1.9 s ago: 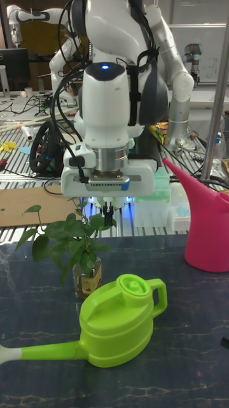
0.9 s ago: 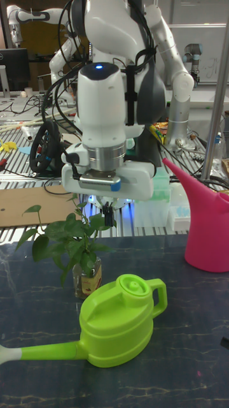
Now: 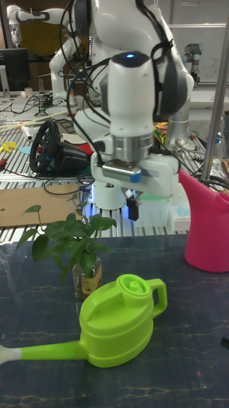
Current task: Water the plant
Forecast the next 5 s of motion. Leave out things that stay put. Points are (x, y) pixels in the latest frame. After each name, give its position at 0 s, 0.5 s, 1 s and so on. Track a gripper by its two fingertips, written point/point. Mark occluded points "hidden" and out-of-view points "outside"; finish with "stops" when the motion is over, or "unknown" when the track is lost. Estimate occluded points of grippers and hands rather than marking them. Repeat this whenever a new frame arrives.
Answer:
robot gripper: (132, 219)/(136, 220) (140, 218)/(145, 219) (144, 217)/(148, 218) (145, 217)/(149, 218) (146, 219)/(150, 220) (152, 227)/(156, 229) (157, 236)/(161, 237) (161, 245)/(165, 247) (163, 255)/(167, 257) (161, 264)/(165, 265) (159, 272)/(162, 274)

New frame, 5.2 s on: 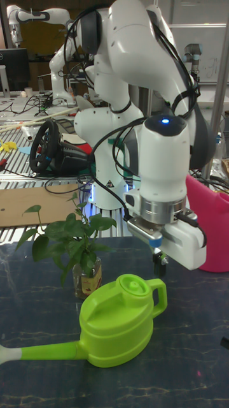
robot gripper: (158, 275)/(161, 277) (156, 278)/(159, 279) (154, 279)/(157, 282) (152, 279)/(158, 284) (149, 276)/(161, 287) (145, 273)/(165, 291) (142, 270)/(169, 295) (141, 274)/(167, 299) (139, 277)/(165, 303) (139, 280)/(164, 306) (138, 282)/(163, 309)

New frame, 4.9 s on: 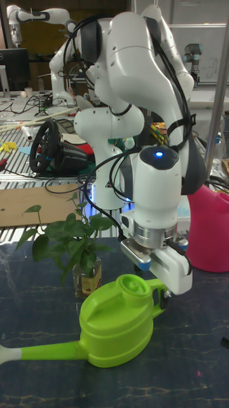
green watering can: (109, 326) (109, 326) (109, 326) (109, 328) (109, 327) (110, 325) (113, 319) (117, 310) (120, 300) (128, 282) (135, 267)
robot gripper: (138, 282)/(164, 309) (138, 282)/(163, 309) (142, 286)/(160, 305) (146, 290)/(156, 301) (148, 291)/(155, 298) (149, 288)/(156, 295) (152, 282)/(159, 289) (157, 272)/(165, 279) (162, 263)/(170, 270) (172, 247)/(180, 253) (180, 235)/(188, 241)

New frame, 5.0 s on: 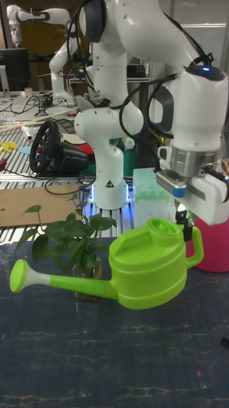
green watering can: (135, 267) (135, 267) (137, 267) (138, 266) (141, 263) (153, 250) (159, 239) (162, 228) (165, 218) (167, 212) (170, 197)
robot gripper: (180, 235)/(188, 241) (181, 235)/(189, 241) (182, 234)/(190, 240) (183, 234)/(191, 240) (186, 231)/(194, 237) (197, 219)/(205, 225) (203, 210)/(211, 215) (206, 201)/(214, 206) (209, 191)/(216, 196) (210, 185)/(217, 190) (213, 170)/(219, 174)

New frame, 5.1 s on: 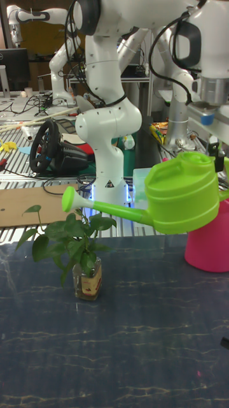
green watering can: (171, 194) (172, 193) (173, 192) (173, 191) (173, 189) (174, 188) (175, 188) (176, 187) (180, 179) (184, 170) (188, 160)
robot gripper: (213, 167)/(220, 171) (213, 165)/(219, 169) (212, 162)/(219, 166) (212, 160)/(218, 164) (211, 158)/(218, 162) (211, 157)/(218, 161) (212, 156)/(219, 160) (213, 154)/(220, 158) (216, 145)/(222, 148) (220, 133)/(225, 136) (223, 121)/(228, 124)

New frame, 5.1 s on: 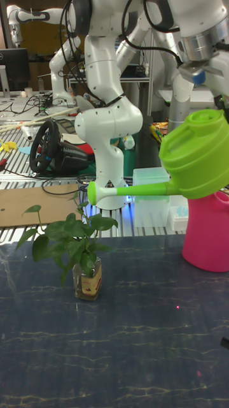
green watering can: (189, 158) (190, 158) (183, 160) (182, 159) (184, 157) (184, 158) (180, 164) (178, 164) (178, 157) (175, 155) (171, 154)
robot gripper: (224, 119)/(228, 122) (224, 116)/(228, 119) (216, 117)/(224, 120) (215, 116)/(223, 119) (216, 115)/(224, 118) (216, 114)/(224, 118) (213, 120)/(221, 123) (211, 121)/(219, 125) (213, 116)/(221, 119) stops

